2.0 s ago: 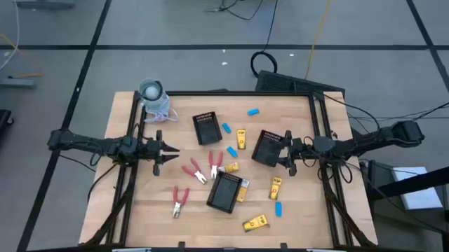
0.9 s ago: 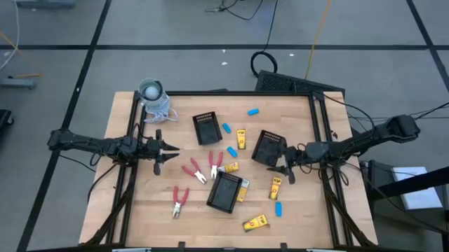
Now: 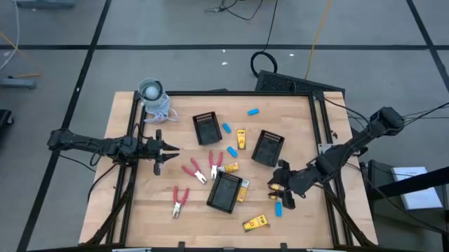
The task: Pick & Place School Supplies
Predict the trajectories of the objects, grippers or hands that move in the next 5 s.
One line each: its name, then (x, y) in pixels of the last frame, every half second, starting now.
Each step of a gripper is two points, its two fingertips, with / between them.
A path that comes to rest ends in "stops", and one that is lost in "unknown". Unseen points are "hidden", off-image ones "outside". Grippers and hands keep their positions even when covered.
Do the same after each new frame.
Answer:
yellow staple box: (275, 188) (275, 188) (275, 188) (275, 188) (274, 187) (268, 183) (267, 182) (266, 182) (266, 184) (264, 186) (262, 179)
robot's right gripper: (268, 195)/(268, 186) (276, 204)/(277, 196) (279, 204)/(279, 195) (278, 197)/(278, 186) (277, 193)/(275, 182) (270, 191)/(268, 180) (268, 189)/(265, 179) (267, 190)/(264, 182) (266, 187)/(266, 186) (262, 189)/(262, 188) (258, 181)/(258, 180)

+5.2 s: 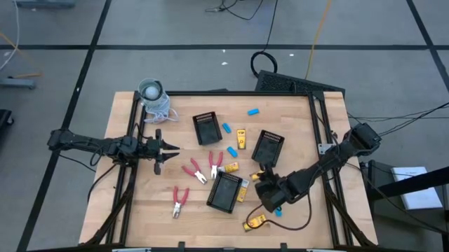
yellow staple box: (261, 174) (265, 158) (267, 153) stops
robot's right gripper: (258, 175)/(258, 175) (261, 158)/(261, 157) (266, 153)/(266, 152) (264, 158)/(264, 151) (261, 160)/(261, 151) (257, 194)/(256, 183) (256, 226)/(254, 215) (259, 230)/(257, 220) (262, 230)/(259, 219) (262, 226)/(260, 216) (263, 227)/(261, 214)

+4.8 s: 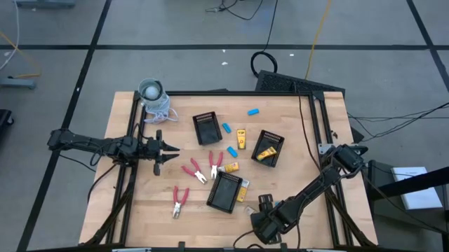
yellow staple box: (255, 217) (254, 215) (254, 215) hidden hidden (247, 214) (246, 215) (246, 217) hidden hidden hidden
yellow staple box: (242, 190) (242, 190) (242, 190) (242, 190) (242, 190) (242, 190) (242, 190) (241, 190) (236, 177) (237, 171) (237, 170)
robot's right gripper: (264, 227)/(262, 215) (261, 226)/(259, 215) (258, 230)/(258, 219) (250, 224)/(252, 213) (250, 219)/(251, 215) (256, 213)/(256, 213) (252, 230)/(252, 225) (236, 223)/(240, 211) (234, 206)/(237, 194) (240, 199)/(241, 185) (246, 205)/(246, 190)

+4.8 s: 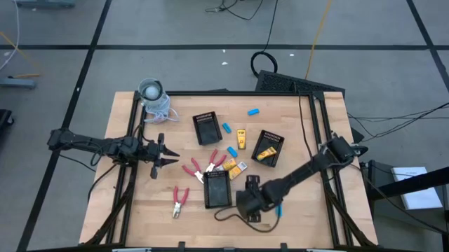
red-handled pliers: (194, 172) (194, 172) (194, 172) (194, 172) (195, 170) (196, 168) (192, 158) (194, 149) (199, 141) (203, 133) (208, 128)
robot's left gripper: (180, 157)/(179, 161) (189, 158)/(188, 162) (184, 160)/(184, 164) (186, 167)/(185, 173) (188, 166)/(187, 174) (188, 169)/(187, 173) (187, 162)/(186, 164) (195, 141)/(195, 143) (196, 132)/(195, 134) (196, 129)/(195, 130) (199, 125)/(198, 127)
robot's right gripper: (247, 206)/(246, 192) (246, 199)/(246, 185) (257, 195)/(259, 180) (260, 194)/(262, 179) stops

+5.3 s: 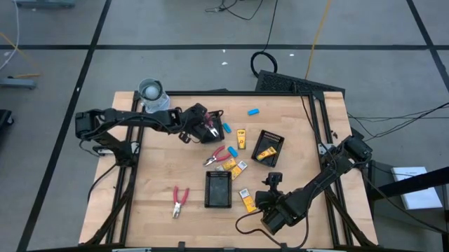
robot's left gripper: (204, 120)/(202, 124) (203, 118)/(200, 123) (195, 114)/(193, 119) (198, 122)/(197, 128) (196, 122)/(195, 127) (196, 119)/(195, 125) (194, 118)/(193, 124) (193, 118)/(193, 119) (193, 115)/(193, 115) (199, 114)/(199, 114) (197, 116)/(195, 123)

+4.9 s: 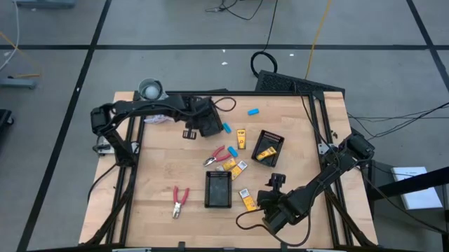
robot's left gripper: (197, 117)/(196, 123) (196, 115)/(194, 122) (196, 116)/(195, 123) (193, 115)/(191, 120) (192, 115)/(192, 116) (193, 114)/(192, 115) (184, 120)/(183, 121) (182, 127)/(181, 128) (181, 124)/(180, 125) (180, 127)/(179, 128) (182, 135)/(181, 136)

